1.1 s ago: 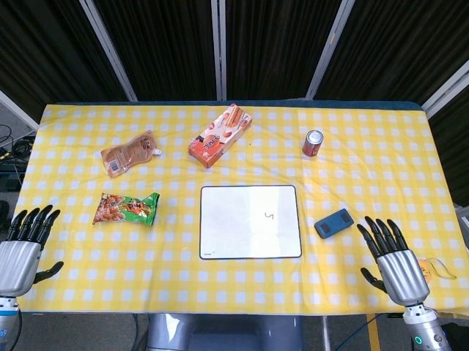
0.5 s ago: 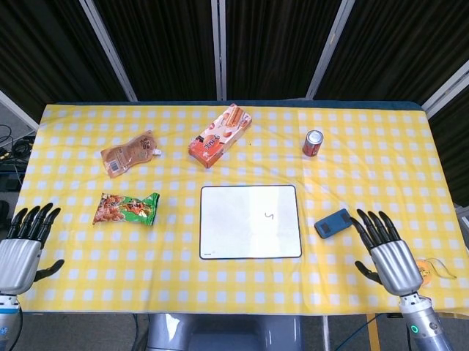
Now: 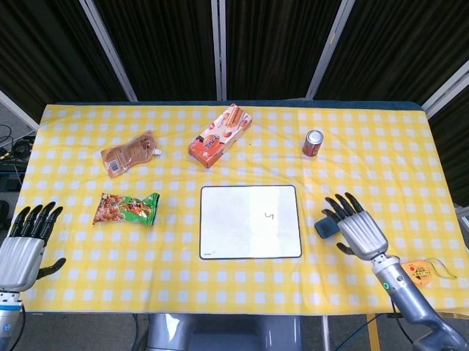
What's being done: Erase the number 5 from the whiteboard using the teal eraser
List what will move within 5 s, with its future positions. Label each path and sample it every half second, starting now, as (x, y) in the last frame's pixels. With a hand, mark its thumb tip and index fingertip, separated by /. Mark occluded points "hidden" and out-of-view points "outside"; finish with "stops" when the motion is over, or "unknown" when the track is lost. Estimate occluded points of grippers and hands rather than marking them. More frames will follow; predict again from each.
teal eraser: (333, 223) (333, 223) (333, 223) (333, 223) (333, 224) (326, 224) (299, 224) (272, 225) (250, 226) (262, 218) (257, 226)
right robot hand: (338, 244)/(322, 211) (329, 236)/(317, 207) (333, 238)/(320, 208) (336, 238)/(324, 209) (336, 237)/(325, 210) (325, 235)/(318, 210) (298, 236)/(292, 210) (271, 236)/(265, 211) (251, 236)/(243, 212) (262, 229)/(255, 204) (257, 237)/(249, 212)

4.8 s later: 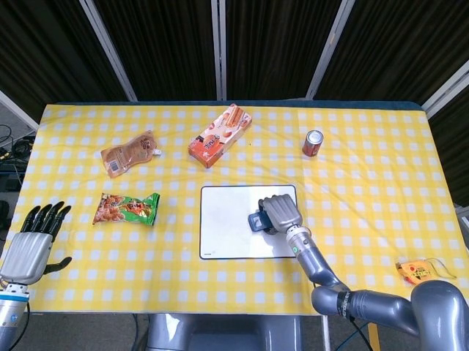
teal eraser: (267, 219) (242, 237) (264, 217) (275, 216) (264, 225) (285, 210) (268, 220) (265, 215) (282, 207) (274, 220) (311, 209)
right robot hand: (266, 230)/(260, 205) (243, 247)/(233, 223) (263, 228)/(256, 203) (274, 227)/(268, 202) (264, 235)/(255, 211) (284, 220)/(279, 196) (267, 230)/(260, 205) (265, 225)/(256, 201) (281, 218)/(275, 193) (273, 230)/(266, 205) (310, 221)/(306, 194)

